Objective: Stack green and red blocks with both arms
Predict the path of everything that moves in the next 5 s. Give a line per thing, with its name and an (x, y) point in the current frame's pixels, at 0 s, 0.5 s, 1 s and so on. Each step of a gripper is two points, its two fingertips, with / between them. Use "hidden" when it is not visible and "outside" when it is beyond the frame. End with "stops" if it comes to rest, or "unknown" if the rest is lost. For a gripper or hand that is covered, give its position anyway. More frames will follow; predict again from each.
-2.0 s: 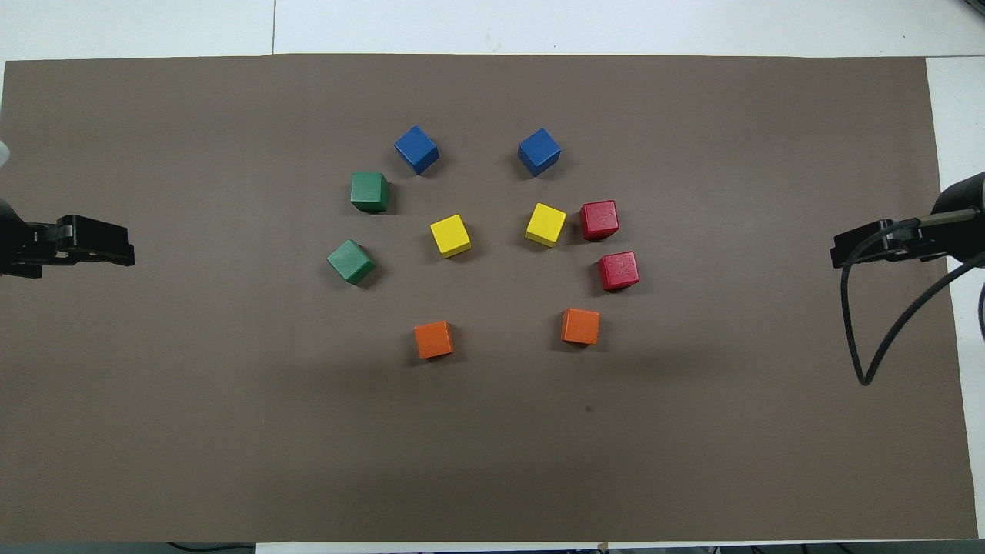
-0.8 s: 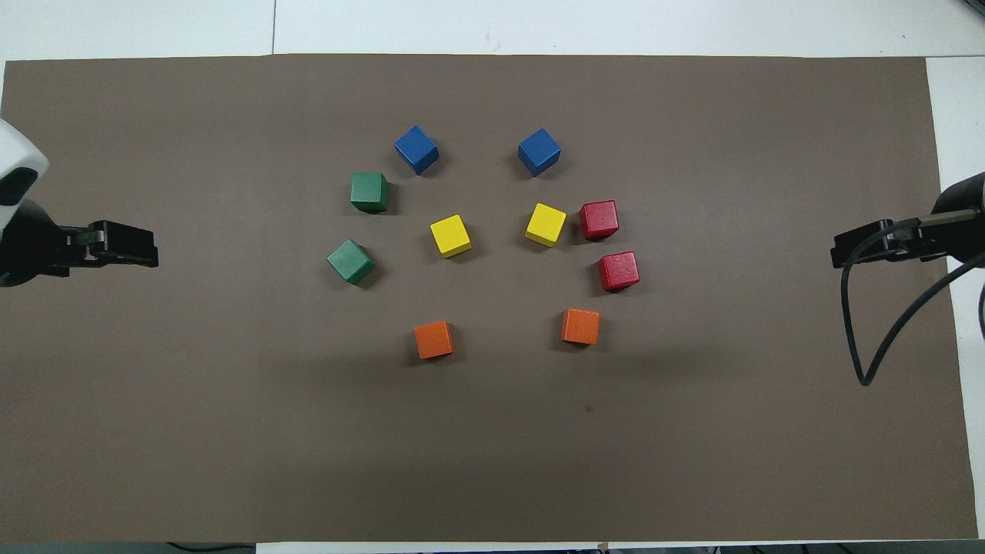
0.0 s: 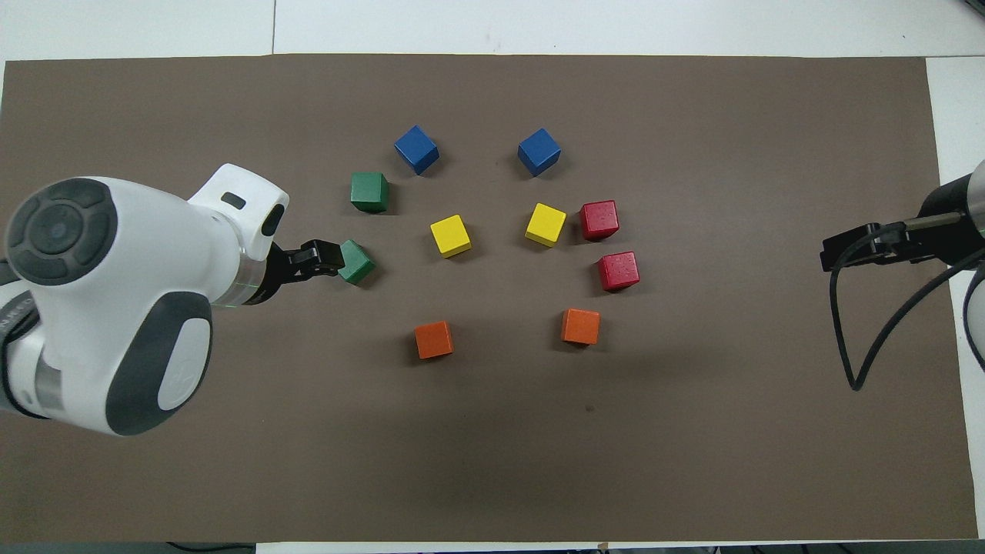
green block: (351, 262) (351, 262) (351, 262) (352, 264) (346, 262) (327, 253) (239, 249) (132, 257) (106, 271) (120, 281) (133, 282)
red block: (617, 271) (617, 271) (617, 271) (617, 271) (618, 271) (619, 272) (620, 272) (679, 239) (776, 216) (786, 228) (775, 237)
robot's left gripper: (329, 265)/(265, 286) (345, 252)/(300, 296) (358, 248)/(318, 289) (369, 236)/(331, 275) (367, 242)/(338, 272) (360, 245)/(337, 266) (241, 229)/(209, 245) (141, 248)/(107, 258) (119, 266)/(85, 272) (138, 277)/(106, 281) (146, 280)/(115, 283)
robot's right gripper: (910, 254)/(828, 261) (847, 256)/(769, 265) (778, 257)/(703, 263) (704, 250)/(639, 259) (676, 263)/(617, 271) (665, 267)/(609, 273) (652, 269)/(599, 271) (670, 243)/(636, 245) (820, 211)/(786, 213) (805, 223)/(773, 224) (792, 234)/(761, 237)

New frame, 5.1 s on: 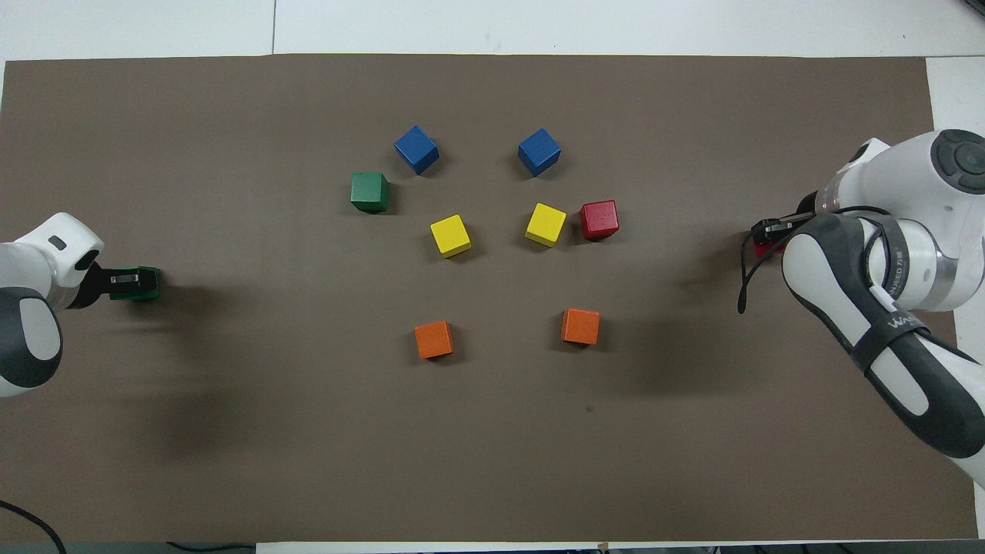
robot's left gripper: (148, 280)/(117, 284) (149, 280)/(118, 282) (145, 268)/(89, 269) (165, 213)/(103, 219) (292, 185)/(233, 189) (385, 193)/(331, 193) (391, 192)/(338, 191) (386, 180)/(333, 180) (385, 177)/(333, 180) (377, 175)/(347, 178) (375, 175)/(345, 178)
robot's right gripper: (791, 234)/(760, 238) (785, 239)/(754, 243) (798, 236)/(747, 243) (804, 195)/(738, 201) (667, 192)/(604, 190) (626, 173)/(569, 172) (626, 178)/(569, 179) (634, 199)/(579, 201) (629, 208)/(576, 211) (626, 218)/(592, 219) (736, 202)/(702, 207)

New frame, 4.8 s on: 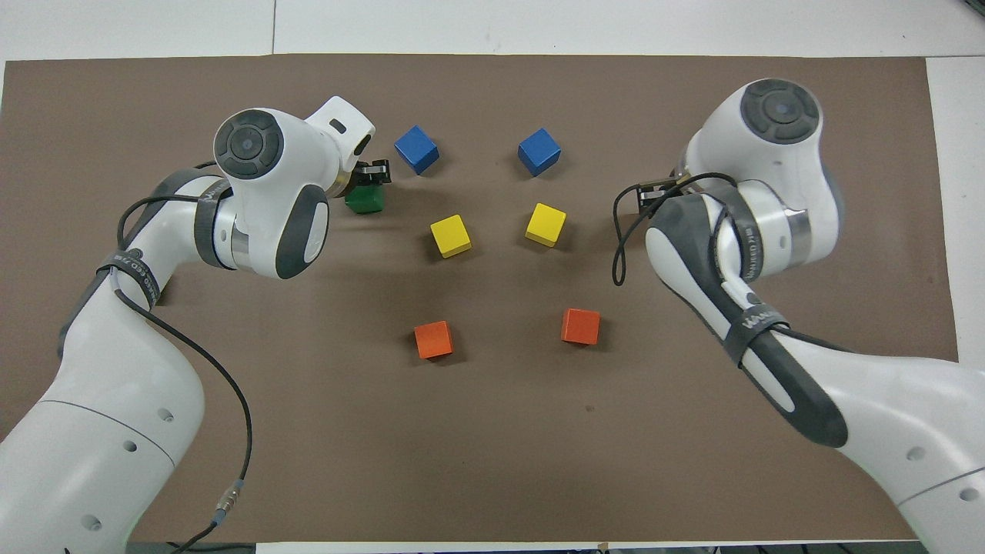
green block: (363, 194) (318, 187) (167, 189) (70, 234) (82, 255) (101, 267) (106, 274) stops
red block: hidden (740, 221) (812, 238) (804, 236) (796, 238) (790, 240) stops
robot's left gripper: (376, 176)/(346, 179) (328, 151)/(295, 157) (177, 164)/(139, 167) (69, 217)/(34, 218) (97, 237)/(63, 238) (116, 252)/(82, 252) (122, 258)/(89, 258) (127, 258)/(94, 257) (128, 258)/(95, 255) (136, 264)/(82, 258) (128, 258)/(70, 251)
robot's right gripper: (687, 208)/(654, 211) (827, 221)/(792, 227) (836, 238)/(802, 243) (819, 230)/(786, 239) (810, 236)/(777, 243) (805, 238)/(773, 245) (805, 237)/(773, 244) (803, 240)/(772, 247) (803, 240)/(771, 247) (803, 240)/(771, 247) (819, 231)/(764, 243)

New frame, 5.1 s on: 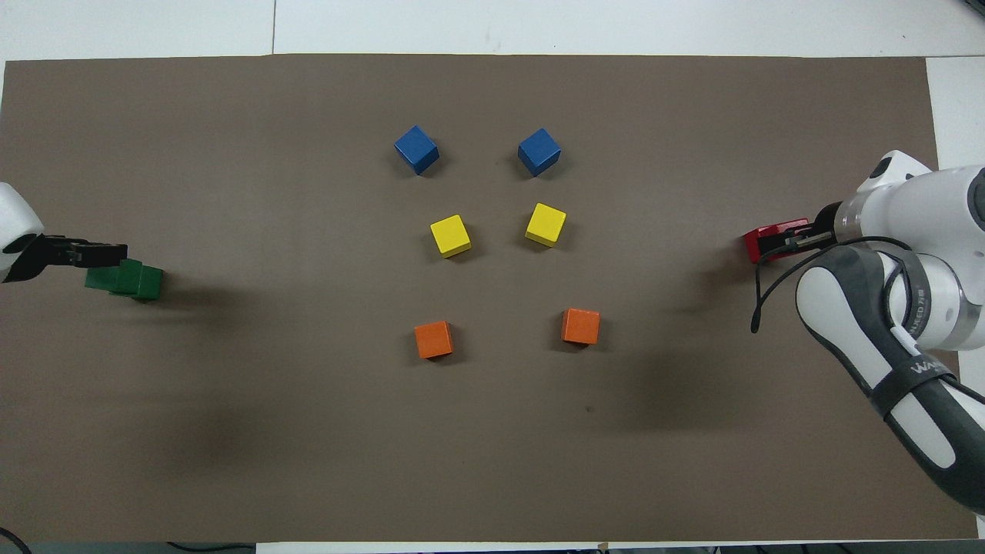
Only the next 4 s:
robot's left gripper: (119, 250)/(60, 242) (95, 224)/(33, 217) (114, 210)/(44, 211) (119, 236)/(45, 241) (83, 234)/outside (72, 232)/outside (78, 228)/outside stops
robot's right gripper: (819, 232)/(764, 243) (826, 228)/(769, 240) (876, 221)/(808, 231) (931, 258)/(850, 271) (931, 250)/(849, 265) stops

